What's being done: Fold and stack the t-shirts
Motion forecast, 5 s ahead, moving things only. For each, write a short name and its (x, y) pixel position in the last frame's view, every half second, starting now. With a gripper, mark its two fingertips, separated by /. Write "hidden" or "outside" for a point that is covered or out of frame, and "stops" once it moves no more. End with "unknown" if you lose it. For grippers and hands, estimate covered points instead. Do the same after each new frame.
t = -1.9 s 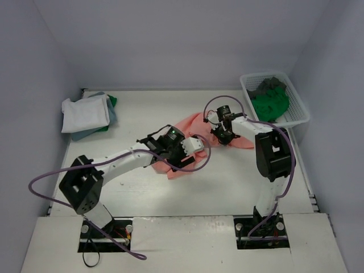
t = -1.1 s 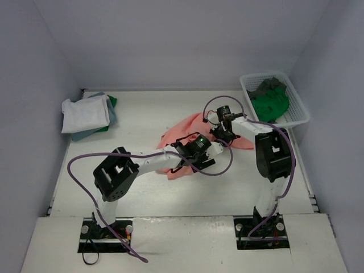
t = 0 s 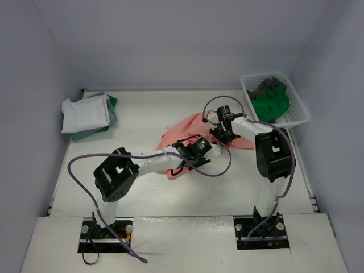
salmon pink t-shirt: (192, 143) (192, 143) (186, 137) (178, 127) (177, 121) (179, 133) (184, 156) stops
robot's left gripper: (189, 155)/(192, 161) (186, 156)/(186, 156) (157, 123)/(157, 123) (135, 105)/(135, 105) (120, 90)/(120, 90) (91, 89)/(91, 89) (109, 108)/(109, 108) (141, 115)/(141, 115) (148, 112)/(148, 112) (140, 102)/(149, 107) (137, 106)/(147, 111)
robot's right gripper: (222, 146)/(222, 146) (222, 146)/(222, 146) (223, 140)/(223, 140) (238, 106)/(238, 106) (252, 98)/(252, 98) (272, 103)/(272, 103) (265, 101)/(265, 101) (245, 116)/(245, 116) (242, 118)/(242, 118) (240, 122)/(247, 119) (226, 128)/(226, 128)

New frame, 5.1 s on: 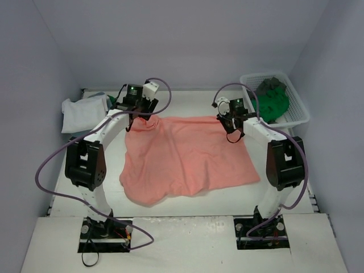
robot's left gripper: (138, 108)/(148, 113) (143, 122)/(152, 127) (145, 122)/(153, 126) (145, 124)/(153, 129) (146, 127)/(152, 130) (145, 124)/(152, 127) (145, 122)/(152, 125) (145, 122)/(152, 126) (146, 115)/(153, 119) (144, 119)/(151, 122) (145, 121)/(152, 124)
robot's right gripper: (226, 129)/(226, 129) (225, 133)/(225, 133) (225, 136)/(225, 136) stops

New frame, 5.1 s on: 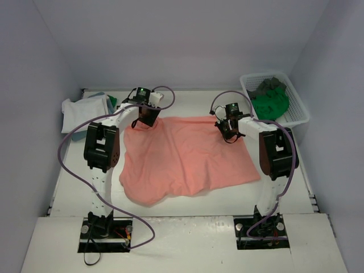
salmon pink t-shirt: (184, 156) (184, 156) (184, 155) (183, 154) (183, 154) (182, 151) (181, 145) (180, 139) stops
robot's left gripper: (145, 122)/(152, 125) (149, 124)/(149, 124) (141, 105)/(141, 105) (140, 104)/(145, 107) (133, 108)/(140, 111) (137, 127)/(143, 130) (146, 135)/(151, 138) (147, 115)/(153, 117) (135, 117)/(144, 119) (131, 135)/(139, 141) (129, 155)/(136, 162)
robot's right gripper: (224, 138)/(224, 138) (224, 138)/(224, 138) (224, 138)/(224, 138) (224, 138)/(224, 138) (224, 137)/(224, 137) (225, 126)/(225, 126) (221, 124)/(221, 124) (218, 116)/(218, 116) (224, 132)/(224, 132) (215, 155)/(217, 152) (233, 174)/(237, 167)

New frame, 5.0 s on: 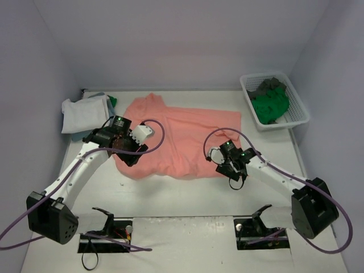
salmon pink t-shirt: (178, 141) (178, 141) (178, 141) (178, 141) (178, 141) (178, 140) (177, 137) (178, 134) (180, 131) (181, 128) (179, 138)
robot's left gripper: (129, 155)/(136, 162) (126, 157)/(133, 164) (126, 157)/(134, 164) (127, 156)/(134, 163) (127, 156)/(135, 163) (129, 161)/(135, 169) (135, 169)/(141, 177) (141, 175)/(145, 183) (144, 176)/(145, 177) (140, 141)/(140, 141) (116, 132)/(116, 132)
robot's right gripper: (235, 175)/(239, 168) (242, 178)/(245, 169) (238, 183)/(240, 175) (235, 180)/(236, 174) (234, 177)/(234, 177) (229, 160)/(229, 160) (237, 146)/(237, 146) (240, 146)/(240, 146) (239, 145)/(239, 145) (239, 140)/(239, 140) (257, 125)/(257, 125)

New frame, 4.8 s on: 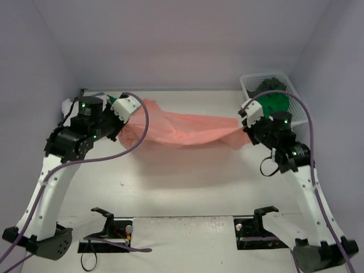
salmon pink t-shirt: (179, 129) (179, 150) (179, 162) (185, 165) (186, 153) (188, 138) (183, 130) (176, 145) (179, 167) (184, 166) (188, 151)
robot's left gripper: (125, 124)/(125, 124) (98, 128)/(98, 128) (93, 115)/(93, 115) (130, 116)/(130, 116) (138, 109)/(138, 109) (135, 97)/(135, 97) (115, 87)/(115, 87) (97, 124)/(97, 124) (89, 125)/(89, 125) (121, 108)/(121, 108) (137, 106)/(137, 106)
robot's right gripper: (245, 127)/(245, 127) (268, 119)/(268, 119) (274, 115)/(274, 115) (250, 113)/(250, 113) (241, 112)/(241, 112) (241, 105)/(241, 105) (263, 96)/(263, 96) (278, 118)/(278, 118) (288, 121)/(288, 121) (258, 116)/(258, 116) (244, 105)/(244, 105)

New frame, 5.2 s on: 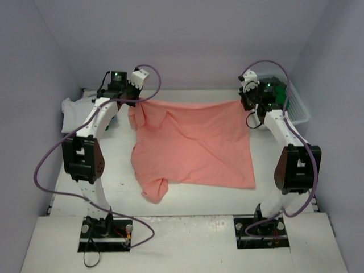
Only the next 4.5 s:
salmon pink t-shirt: (189, 145) (184, 128) (147, 133) (106, 172) (118, 150) (131, 125) (129, 123) (128, 122) stops
robot's left gripper: (137, 101)/(137, 101) (119, 74)/(119, 74) (70, 98)/(70, 98) (91, 112)/(91, 112) (112, 83)/(112, 83) (110, 69)/(110, 69) (110, 66)/(110, 66) (108, 65)/(108, 65) (105, 65)/(105, 65) (103, 65)/(103, 65)
robot's right gripper: (242, 102)/(242, 102) (278, 80)/(278, 80) (292, 94)/(292, 94) (267, 107)/(268, 106) (200, 154)/(203, 146) (171, 178)/(172, 170) (154, 180)/(156, 171) (149, 182)/(151, 174) (151, 165)/(158, 155) (123, 176)/(129, 165)

